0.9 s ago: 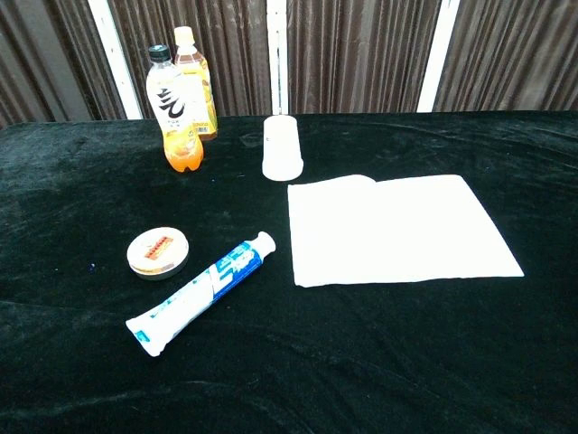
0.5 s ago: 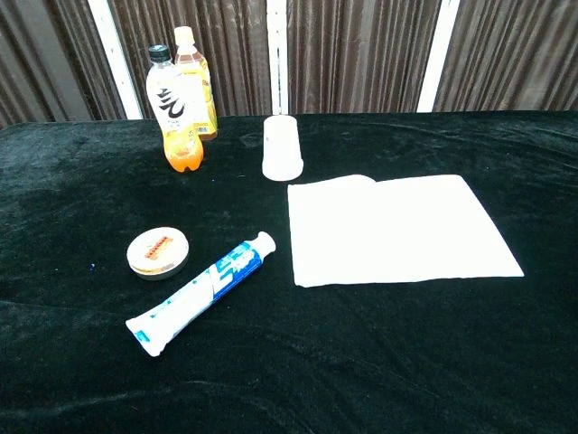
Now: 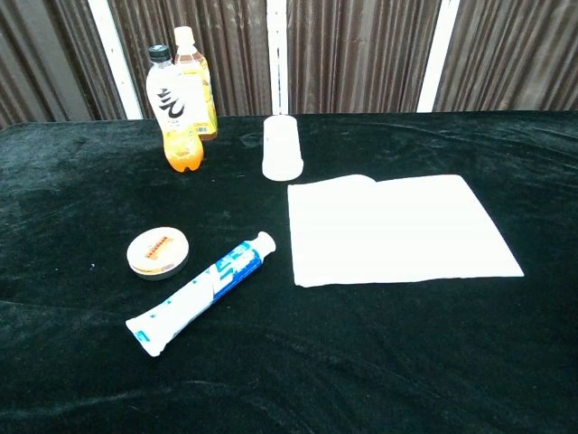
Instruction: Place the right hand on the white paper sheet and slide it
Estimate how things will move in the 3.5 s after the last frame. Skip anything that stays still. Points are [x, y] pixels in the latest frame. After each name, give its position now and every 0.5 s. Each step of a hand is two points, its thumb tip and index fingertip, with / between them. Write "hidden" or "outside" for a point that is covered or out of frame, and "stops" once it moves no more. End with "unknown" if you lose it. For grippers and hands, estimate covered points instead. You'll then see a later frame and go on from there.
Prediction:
open white notebook: [397, 231] [397, 231] [397, 231] [397, 231] [397, 231] [405, 217] [428, 199] [444, 189]
right robot hand: outside [448, 290]/[407, 176] [369, 295]/[345, 197] [347, 298]/[333, 208] [339, 290]/[333, 207] [348, 256]/[340, 190] [398, 215]/[391, 149] [433, 190]/[428, 121]

